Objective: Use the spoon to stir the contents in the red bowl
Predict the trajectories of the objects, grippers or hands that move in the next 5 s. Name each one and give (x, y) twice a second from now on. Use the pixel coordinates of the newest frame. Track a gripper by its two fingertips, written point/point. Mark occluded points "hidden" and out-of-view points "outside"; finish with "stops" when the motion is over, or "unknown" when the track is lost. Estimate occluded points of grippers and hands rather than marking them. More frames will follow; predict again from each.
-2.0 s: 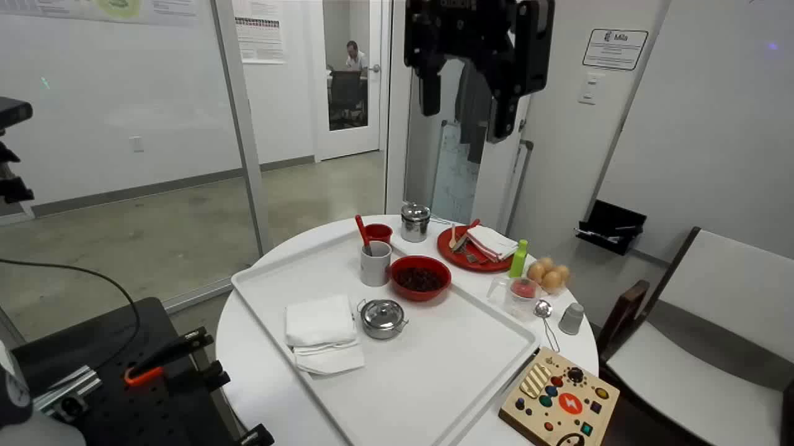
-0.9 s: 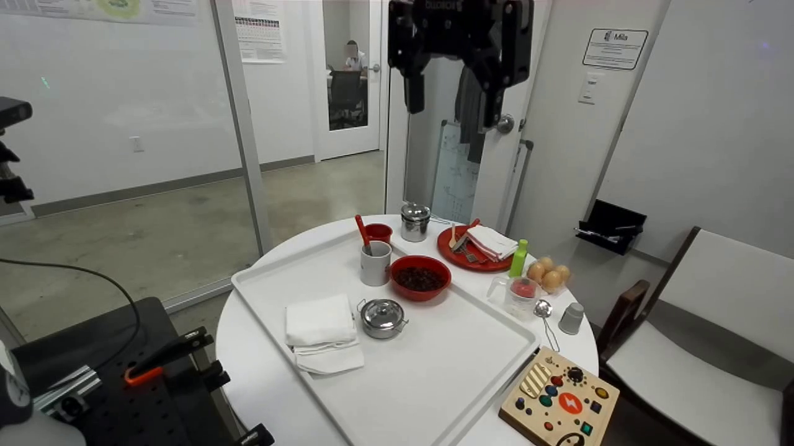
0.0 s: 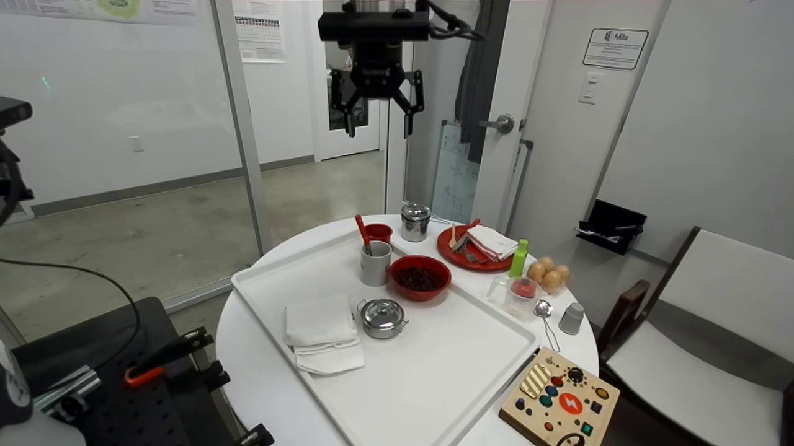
gripper: (407, 138)/(357, 138) (405, 154)/(359, 156) (407, 157)/(362, 160) (403, 155)/(367, 164) (388, 171)/(361, 180) (378, 192)/(353, 198) (368, 197)/(342, 200) (367, 203)/(341, 206) (367, 212)/(342, 216) (365, 218)/(341, 222) (374, 218)/(349, 223)

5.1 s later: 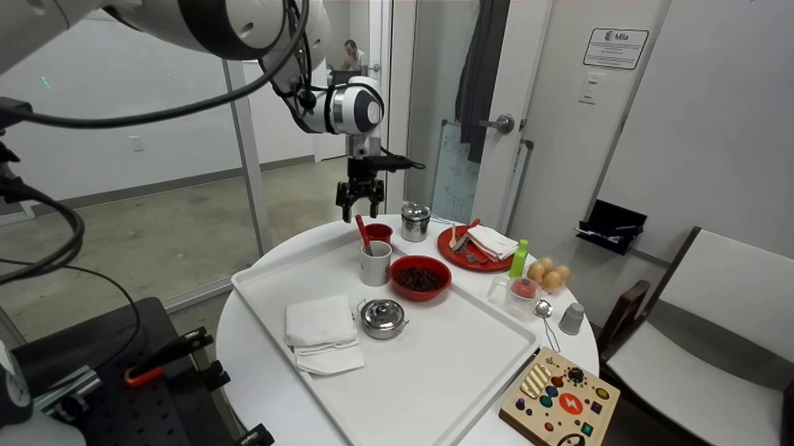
red-handled metal spoon: (368, 247) (368, 247) (368, 247) (370, 245) (374, 236) (379, 221) (382, 215) (398, 222) (408, 238) (408, 244) (412, 248)
gripper: (374, 218)/(350, 224) (374, 221)/(353, 225) (368, 226)/(361, 228) (369, 226)/(364, 227) (374, 216)/(369, 217) (379, 198)/(373, 199) (379, 190)/(373, 192) (400, 194)/(393, 195) (408, 211)/(402, 212) (407, 216)/(401, 217) (414, 222)/(407, 223)

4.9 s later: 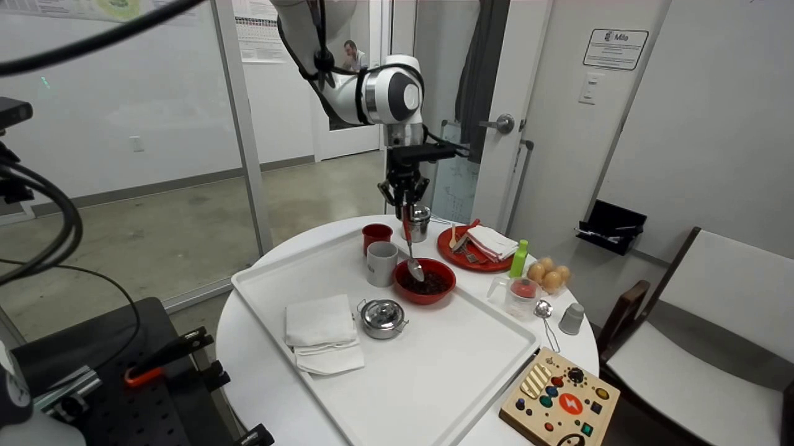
red-handled metal spoon: (409, 247) (421, 252) (424, 255) (420, 251) (412, 249) (409, 250) (412, 252) (416, 255) (423, 255) (425, 250) (421, 248)
gripper: (410, 219)/(403, 221) (424, 227)/(417, 229) (424, 230)/(418, 232) (423, 227)/(416, 229) (412, 223)/(406, 225) (411, 226)/(405, 227) (414, 229)/(408, 230) (418, 232)/(412, 234) (426, 233)/(419, 234) (427, 227)/(420, 228) (422, 225)/(415, 227)

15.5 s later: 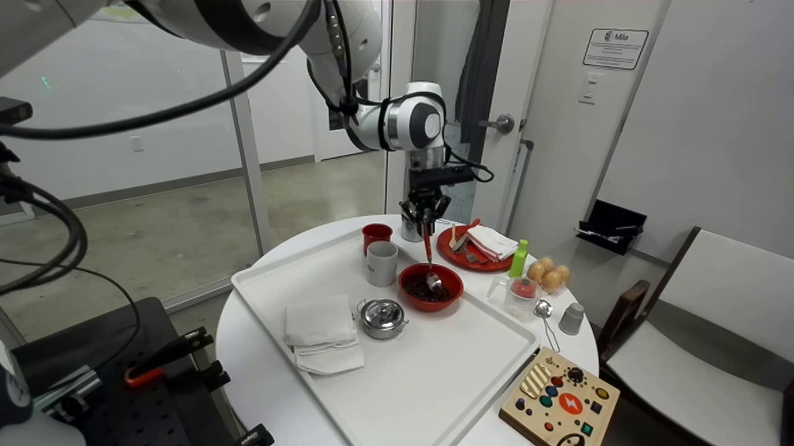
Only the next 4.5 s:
red-handled metal spoon: (429, 260) (425, 253) (428, 244) (420, 216) (392, 204) (372, 213) (368, 217) (371, 225) (372, 237) (373, 247)
gripper: (431, 236)/(424, 237) (426, 230)/(419, 231) (429, 220)/(423, 221) (419, 192)/(413, 194) (392, 181)/(385, 183) (369, 189)/(362, 190) (368, 191)/(362, 192) (374, 199)/(368, 201) (379, 209)/(372, 210) (387, 208)/(364, 212)

